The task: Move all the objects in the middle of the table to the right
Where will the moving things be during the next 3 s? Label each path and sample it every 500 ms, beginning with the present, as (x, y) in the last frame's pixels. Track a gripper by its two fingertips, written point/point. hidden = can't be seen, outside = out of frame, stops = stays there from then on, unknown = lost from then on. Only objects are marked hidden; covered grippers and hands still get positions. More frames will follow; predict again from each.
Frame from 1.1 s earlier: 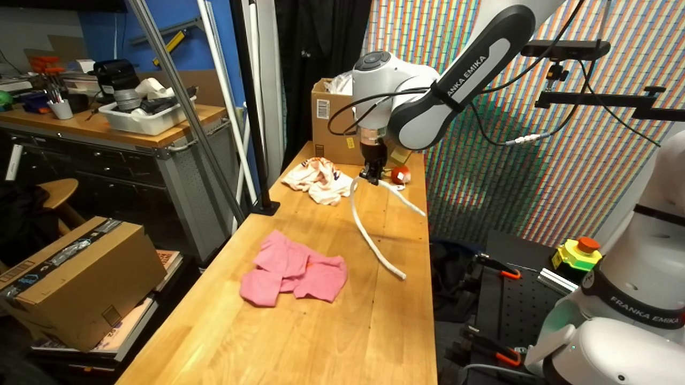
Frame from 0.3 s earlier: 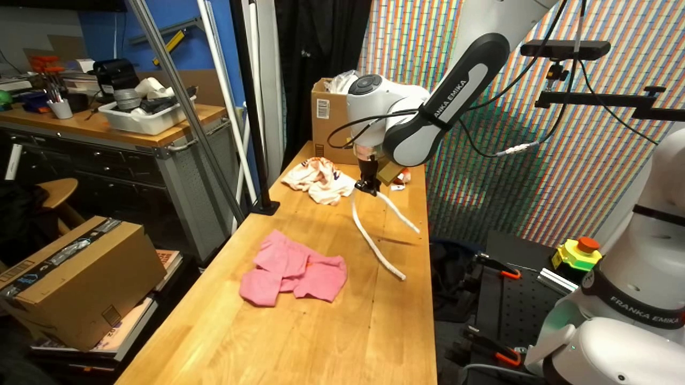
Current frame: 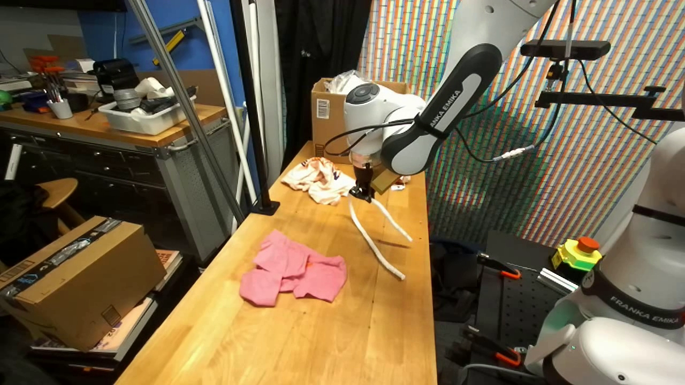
gripper: (371, 198)/(368, 200) (366, 215)/(364, 217) (360, 228)/(358, 230) (353, 224)/(351, 226) (357, 208)/(348, 223) (370, 178)/(366, 198) (395, 126)/(395, 142)

